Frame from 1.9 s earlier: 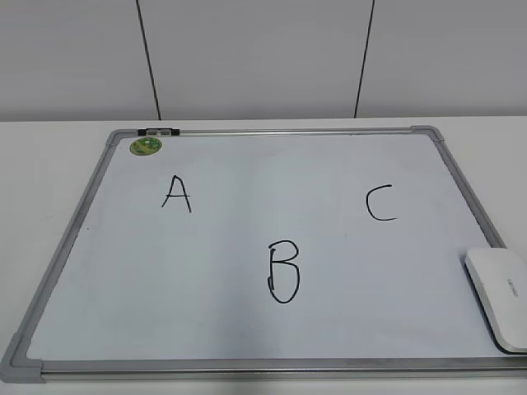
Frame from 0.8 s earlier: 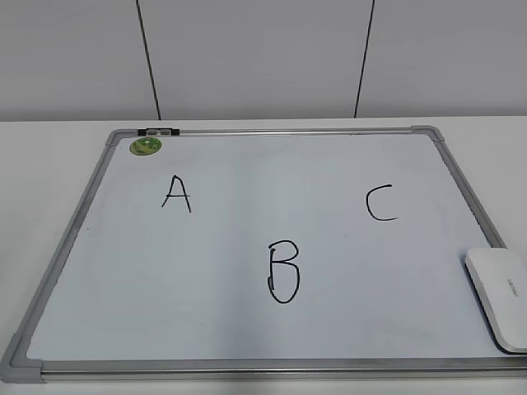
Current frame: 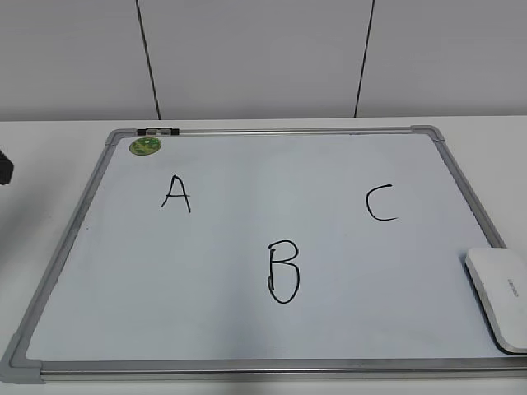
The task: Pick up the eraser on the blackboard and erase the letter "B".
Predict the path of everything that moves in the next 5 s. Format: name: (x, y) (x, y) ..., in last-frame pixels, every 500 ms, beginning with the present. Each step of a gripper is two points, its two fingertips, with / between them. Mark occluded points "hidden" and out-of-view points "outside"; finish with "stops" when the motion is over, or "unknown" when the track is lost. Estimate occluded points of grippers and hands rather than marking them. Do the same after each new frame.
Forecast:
left gripper: (0, 186)/(6, 184) (18, 198)/(51, 197) (44, 212)/(72, 209) (54, 221)/(77, 219) (56, 222)/(77, 219) (57, 221)/(77, 219) (63, 222)/(78, 221) (69, 224)/(78, 223) stops

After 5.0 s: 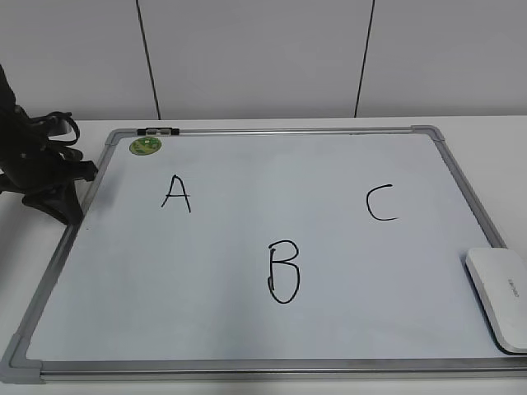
white board eraser: (503, 299) (503, 299) (503, 299) (503, 299) (503, 299) (504, 293) (493, 261) (414, 220) (349, 249) (336, 254) (274, 268)
right gripper: outside outside outside (490, 285)/(525, 279) (485, 300)/(525, 293) (483, 304)/(525, 293) (472, 270)/(515, 255) (388, 234)/(440, 211) (329, 266)/(374, 239) (317, 271)/(361, 244) (251, 287)/(298, 259)

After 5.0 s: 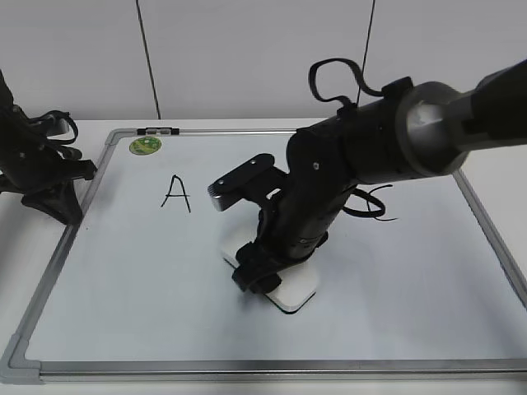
white board eraser: (269, 269) (251, 280) (259, 277) (287, 261) (328, 243) (355, 181) (459, 155) (488, 163) (461, 197) (456, 203) (456, 203)
right gripper: (245, 289)/(293, 260) (227, 307)/(275, 271) (231, 302)/(283, 267) (263, 282)/(311, 251) (310, 261)/(353, 234) (336, 202)/(381, 172) (435, 168)/(485, 147) (464, 171)/(515, 158) (439, 202)/(489, 194) (434, 211)/(491, 204) outside

